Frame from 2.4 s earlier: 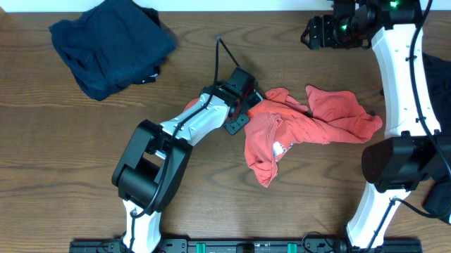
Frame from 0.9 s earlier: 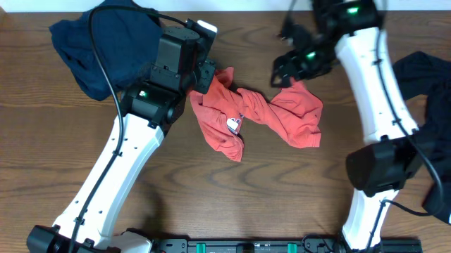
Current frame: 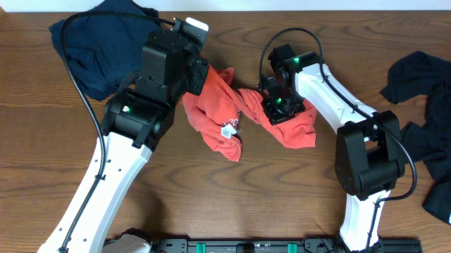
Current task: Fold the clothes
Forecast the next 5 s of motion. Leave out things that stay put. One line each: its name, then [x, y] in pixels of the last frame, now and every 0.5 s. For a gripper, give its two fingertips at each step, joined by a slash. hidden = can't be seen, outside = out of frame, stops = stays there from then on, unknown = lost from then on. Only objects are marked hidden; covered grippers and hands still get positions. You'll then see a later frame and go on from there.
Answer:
red T-shirt: [248, 115] [250, 113] [265, 123] [269, 126] [267, 116] [266, 110] stops
robot's left gripper: [190, 51]/[191, 52] [172, 51]/[173, 52] [137, 63]/[138, 63] [140, 63]/[141, 64] [173, 60]/[174, 61] [176, 62]/[177, 62] [172, 67]/[173, 67] [172, 68]/[173, 68] stops
robot's right gripper: [272, 123]/[272, 123] [315, 70]/[315, 70] [376, 92]/[376, 92] [372, 83]/[372, 83] [328, 54]/[333, 54] [310, 74]/[341, 75] [288, 129]/[315, 131] [285, 167]/[306, 171] [291, 162]/[306, 167] [290, 157]/[299, 160] [295, 159]/[295, 159]

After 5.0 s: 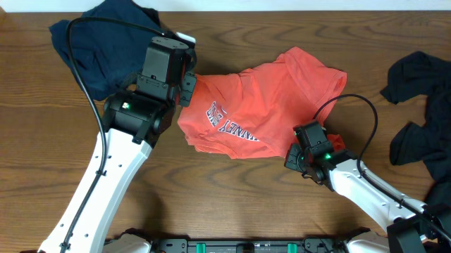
red T-shirt: [266, 110] [263, 113] [283, 108] [277, 109] [279, 102] [277, 63] [257, 22] [254, 25] [264, 58] [262, 69] [261, 70]
robot's left gripper: [171, 71]/[172, 71] [168, 64]/[169, 64] [124, 36]/[125, 36] [66, 57]/[67, 57] [86, 32]/[88, 32] outside outside [156, 7]/[157, 7] [165, 63]/[165, 63] [182, 71]/[182, 72] [165, 117]/[166, 118]
robot's right gripper: [295, 159]/[295, 159] [324, 110]/[324, 110] outside outside outside outside outside outside [390, 44]/[390, 44] [401, 53]/[402, 53] [394, 98]/[398, 98]

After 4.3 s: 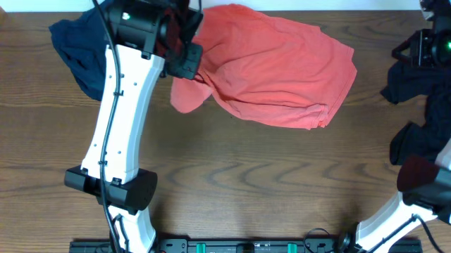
red T-shirt: [263, 68] [261, 70] [257, 72] [254, 74] [254, 74] [254, 74] [254, 74] [254, 74] [258, 81] [266, 93] [273, 103]
robot's left gripper: [181, 67]/[182, 67] [172, 100]/[173, 100] [164, 143]/[165, 143] [169, 152]/[170, 152] [169, 149]/[170, 149] [169, 148]/[169, 148] [168, 146]/[169, 146] [168, 146]/[168, 146] [164, 144]/[165, 144] [148, 137]/[149, 137] [145, 123]/[146, 122]
robot's right gripper: [394, 53]/[395, 53] [401, 80]/[403, 80] [373, 118]/[380, 119] [319, 130]/[331, 130] [309, 136]/[320, 137] [309, 133]/[320, 136] [307, 128]/[318, 131] [309, 122]/[309, 122] [322, 138]/[322, 138] [384, 143]/[384, 143] [378, 161]/[378, 161]

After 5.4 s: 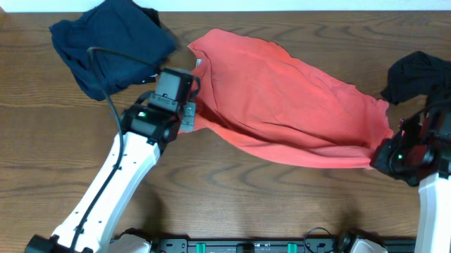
red T-shirt: [278, 104] [282, 107] [283, 106] [283, 106] [283, 106] [283, 106] [283, 106] [282, 107] [275, 111] [266, 117] [258, 122]
robot's left gripper: [175, 107]/[176, 107] [184, 91]/[185, 91] [200, 86]/[201, 86] [195, 80]/[213, 84] [194, 54]/[219, 62] [205, 54]/[228, 65] [204, 65]/[226, 75] [190, 84]/[211, 92] [179, 106]/[202, 113] [160, 126]/[182, 130] [152, 112]/[182, 116]
robot's right gripper: [379, 158]/[379, 158] [373, 150]/[373, 150] [375, 138]/[375, 138] [369, 128]/[386, 140] [370, 97]/[388, 105] [352, 96]/[372, 101] [344, 106]/[366, 111] [344, 106]/[366, 111] [345, 105]/[366, 109] [347, 89]/[371, 92] [346, 88]/[368, 92]

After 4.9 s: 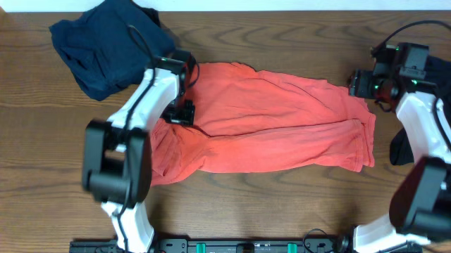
robot's left gripper: [156, 119]/[182, 123] [143, 97]/[180, 99] [143, 97]/[180, 99] [143, 96]/[180, 98] [144, 94]/[181, 97] [144, 94]/[181, 97] [144, 94]/[181, 96] [144, 93]/[181, 95] [144, 92]/[181, 94] [146, 83]/[183, 85] [146, 80]/[183, 83]
robot's right gripper: [347, 82]/[370, 85] [363, 93]/[380, 97] [358, 94]/[368, 98] [361, 81]/[361, 81] [372, 67]/[372, 67] [358, 105]/[358, 105] [364, 117]/[364, 117] [367, 123]/[367, 123] [366, 113]/[366, 113] [359, 85]/[359, 85] [385, 37]/[385, 37]

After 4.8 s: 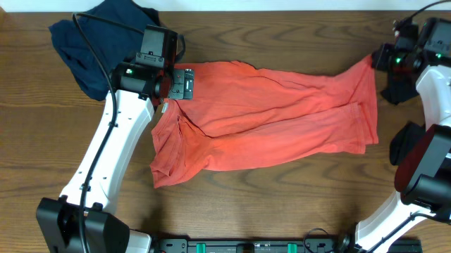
robot's left gripper: [146, 81]/[183, 83] [146, 80]/[183, 82] [146, 63]/[181, 67] [163, 53]/[192, 59] [172, 62]/[200, 69] [189, 69]/[199, 72] [184, 91]/[185, 91] [189, 122]/[193, 122] [192, 124]/[210, 128] [208, 131]/[224, 136] [208, 144]/[222, 148]
robot's right gripper: [375, 51]/[375, 51] [390, 44]/[390, 44] [388, 54]/[388, 54] [385, 62]/[385, 62] stops

